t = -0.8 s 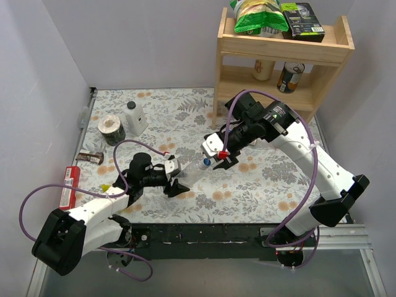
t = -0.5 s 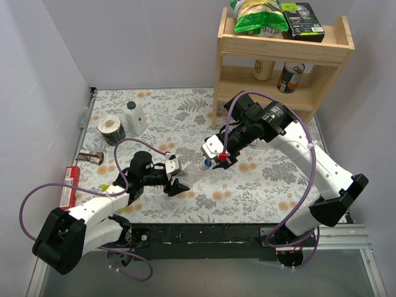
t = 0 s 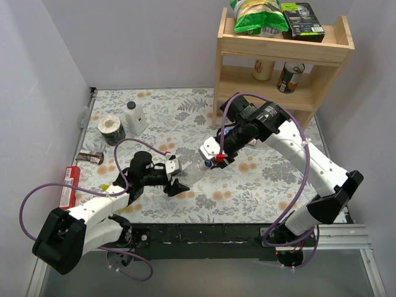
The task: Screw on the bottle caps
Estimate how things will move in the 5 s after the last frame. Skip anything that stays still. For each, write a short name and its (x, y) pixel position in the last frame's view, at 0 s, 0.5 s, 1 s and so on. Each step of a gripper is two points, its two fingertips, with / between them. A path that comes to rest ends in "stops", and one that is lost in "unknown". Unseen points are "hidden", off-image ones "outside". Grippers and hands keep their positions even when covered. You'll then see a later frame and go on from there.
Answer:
clear plastic bottle with blue cap: (191, 174) (188, 166) (182, 158) (180, 153) (186, 162) (188, 168) (188, 168) (184, 158) (179, 147) (180, 153) (183, 158)
robot's left gripper: (188, 176)/(190, 188) (186, 174)/(189, 185) (176, 160)/(184, 169) (170, 157)/(179, 166) (180, 166)/(185, 177) (183, 168)/(186, 180) (183, 169)/(186, 181) (173, 155)/(180, 165) (164, 150)/(173, 159) (176, 158)/(181, 169) (179, 161)/(182, 173)
robot's right gripper: (210, 169)/(203, 159) (207, 164)/(203, 157) (195, 142)/(196, 138) (194, 141)/(198, 133) (215, 156)/(209, 135) (213, 164)/(204, 150) (209, 166)/(203, 158) (197, 145)/(197, 140) (201, 137)/(202, 126) (214, 160)/(207, 140) (207, 159)/(201, 144)

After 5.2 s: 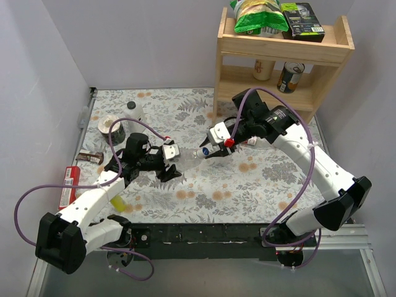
clear plastic bottle with blue cap: (184, 160) (181, 153) (176, 143) (175, 141) (178, 144) (183, 142) (184, 137) (188, 142) (196, 154) (197, 159) (197, 160)
robot's left gripper: (179, 162)/(182, 173) (174, 154)/(180, 166) (162, 144)/(172, 153) (177, 153)/(182, 163) (180, 155)/(185, 165) (181, 152)/(186, 162) (183, 142)/(193, 151) (181, 144)/(196, 156) (166, 148)/(182, 163) stops
robot's right gripper: (204, 158)/(199, 147) (197, 147)/(195, 141) (191, 127)/(194, 123) (200, 131)/(197, 116) (189, 134)/(186, 122) (184, 128)/(183, 121) (184, 120)/(186, 114) (181, 117)/(184, 111) (187, 140)/(189, 134) (189, 148)/(190, 141) (189, 149)/(190, 142)

